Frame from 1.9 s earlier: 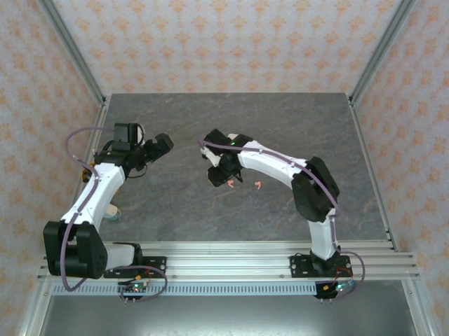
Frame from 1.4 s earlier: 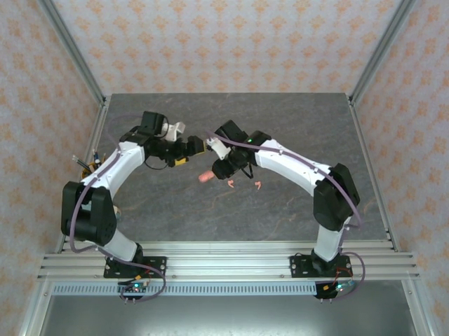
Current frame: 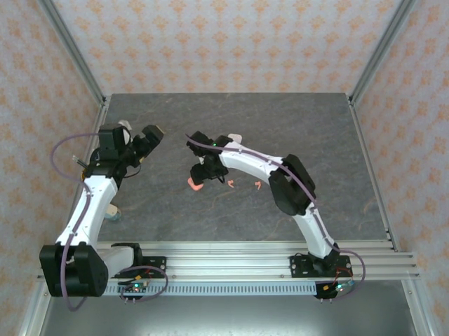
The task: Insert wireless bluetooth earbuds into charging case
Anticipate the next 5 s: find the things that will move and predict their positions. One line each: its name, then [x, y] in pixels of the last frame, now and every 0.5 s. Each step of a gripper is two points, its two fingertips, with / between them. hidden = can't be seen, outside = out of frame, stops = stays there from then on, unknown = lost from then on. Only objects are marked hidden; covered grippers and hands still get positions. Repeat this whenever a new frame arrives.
pink earbud charging case: [195, 183] [196, 184] [199, 183] [200, 183] [206, 176] [206, 169] hidden [156, 165] [156, 165] [164, 166] [173, 168]
left gripper: [163, 131]/[142, 160] [155, 133]/[136, 163] [155, 134]/[135, 164] [155, 134]/[135, 164] [159, 144]/[140, 172] [168, 148]/[156, 177] [178, 140]/[174, 172] [170, 130]/[156, 161] [169, 129]/[146, 154] [179, 137]/[153, 159] [190, 147]/[163, 167]
right gripper: [194, 181]/[198, 183] [189, 186]/[202, 183] [191, 186]/[206, 183] [194, 186]/[206, 183] [200, 177]/[210, 177] [199, 165]/[204, 168] [195, 153]/[198, 157] [198, 156]/[201, 160] [201, 157]/[204, 160] [205, 154]/[208, 158] [208, 150]/[211, 155]

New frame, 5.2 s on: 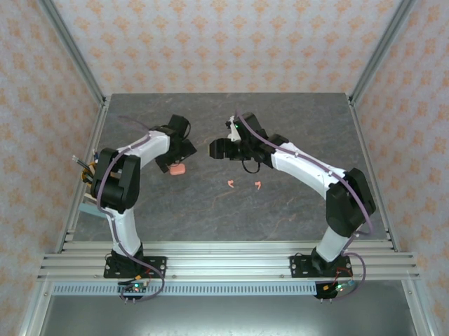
pink earbud charging case: [177, 169] [181, 170] [184, 172] [188, 174] [191, 175] [190, 174] [190, 174] [191, 175] [192, 175] [192, 175] hidden
left gripper: [194, 150]/[167, 170] [199, 154]/[171, 172] [203, 157]/[175, 173] [208, 160]/[180, 175] [198, 162]/[172, 181] [172, 152]/[147, 176] [159, 149]/[136, 175] stops
right gripper: [210, 149]/[213, 153] [213, 152]/[217, 156] [216, 156]/[221, 159] [220, 159]/[226, 162] [214, 161]/[220, 164] [197, 167]/[202, 169] [187, 177]/[194, 179] stops

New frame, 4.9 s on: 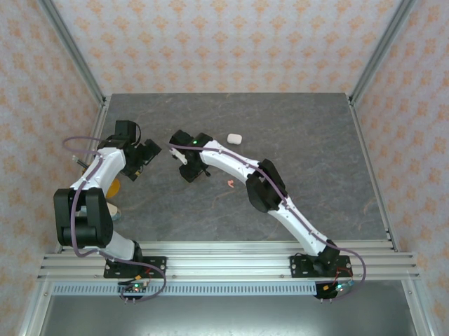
left gripper: [160, 150]/[138, 176] [163, 153]/[141, 180] [175, 154]/[155, 177] [186, 154]/[169, 174] [195, 155]/[180, 173] [194, 158]/[176, 175] [198, 162]/[178, 179] [205, 164]/[184, 182] [183, 155]/[162, 177] [162, 146]/[140, 172] [161, 148]/[141, 175]
right gripper: [186, 178]/[196, 177] [192, 183]/[200, 182] [194, 178]/[201, 179] [197, 173]/[202, 176] [199, 169]/[204, 173] [200, 168]/[204, 172] [203, 164]/[206, 168] [204, 156]/[210, 161] [191, 158]/[211, 167] [178, 160]/[212, 172] [175, 165]/[208, 177]

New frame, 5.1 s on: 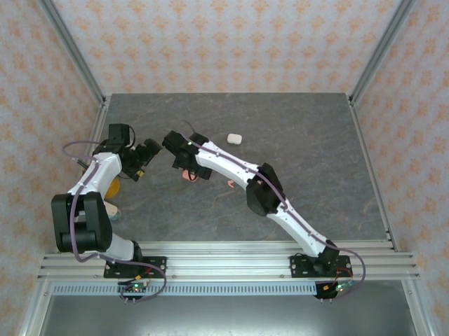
pink earbud charging case: [190, 174] [192, 176] [194, 178] [203, 181] [202, 183] [204, 172] [205, 163] [198, 157] stops
left gripper: [161, 148]/[141, 176] [161, 150]/[142, 176] [162, 150]/[144, 176] [163, 152]/[145, 176] [163, 152]/[145, 176] [172, 160]/[155, 183] [182, 167]/[165, 188] [195, 168]/[177, 187] [189, 163]/[170, 184] [177, 156]/[159, 181] [168, 150]/[149, 178]
right gripper: [175, 167]/[207, 178] [176, 171]/[206, 180] [182, 175]/[206, 181] [187, 179]/[215, 184] [189, 180]/[213, 185] [194, 167]/[215, 176] [199, 158]/[216, 169] [200, 158]/[216, 169] [195, 158]/[213, 166] [190, 159]/[209, 163] [186, 160]/[206, 160]

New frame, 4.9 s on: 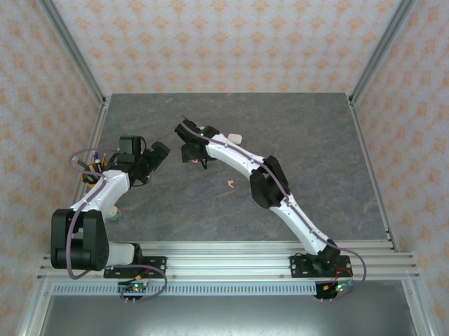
pink earbud charging case: [196, 157] [196, 157] hidden [205, 176] [204, 181] [204, 182] [206, 186] [204, 185] [200, 173] [194, 163] [192, 158]
left gripper: [168, 150]/[149, 178] [168, 151]/[149, 178] [168, 152]/[149, 178] [172, 158]/[154, 182] [186, 167]/[165, 187] [190, 169]/[170, 188] [191, 169]/[170, 188] [190, 165]/[171, 187] [185, 157]/[174, 185] [179, 152]/[180, 185] [181, 143]/[185, 176]
right gripper: [185, 160]/[206, 160] [188, 161]/[205, 160] [192, 163]/[203, 162] [197, 177]/[208, 176] [197, 182]/[206, 184] [196, 182]/[205, 184] [199, 187]/[208, 189] [196, 183]/[205, 186] [193, 170]/[200, 175] [188, 159]/[194, 164] [185, 154]/[192, 159]

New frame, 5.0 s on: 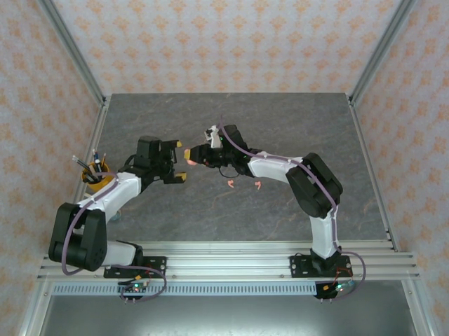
pink earbud charging case: [192, 158] [192, 158] [192, 158] [191, 158] [183, 160] [177, 161] [176, 161] [181, 162] [197, 169] [201, 172] [201, 172]
left gripper: [181, 144]/[185, 176] [186, 139]/[190, 173] [187, 137]/[193, 170] [188, 136]/[194, 169] [186, 137]/[193, 170] [184, 137]/[180, 167] [180, 135]/[161, 160] [194, 139]/[171, 161] [212, 145]/[189, 165] [204, 144]/[181, 167] [192, 139]/[167, 163]
right gripper: [185, 154]/[192, 159] [185, 154]/[192, 159] [185, 154]/[192, 159] [186, 154]/[192, 159] [191, 156]/[195, 160] [196, 157]/[200, 161] [200, 158]/[203, 162] [205, 153]/[208, 158] [212, 155]/[215, 160] [213, 158]/[216, 162] [209, 158]/[213, 162]

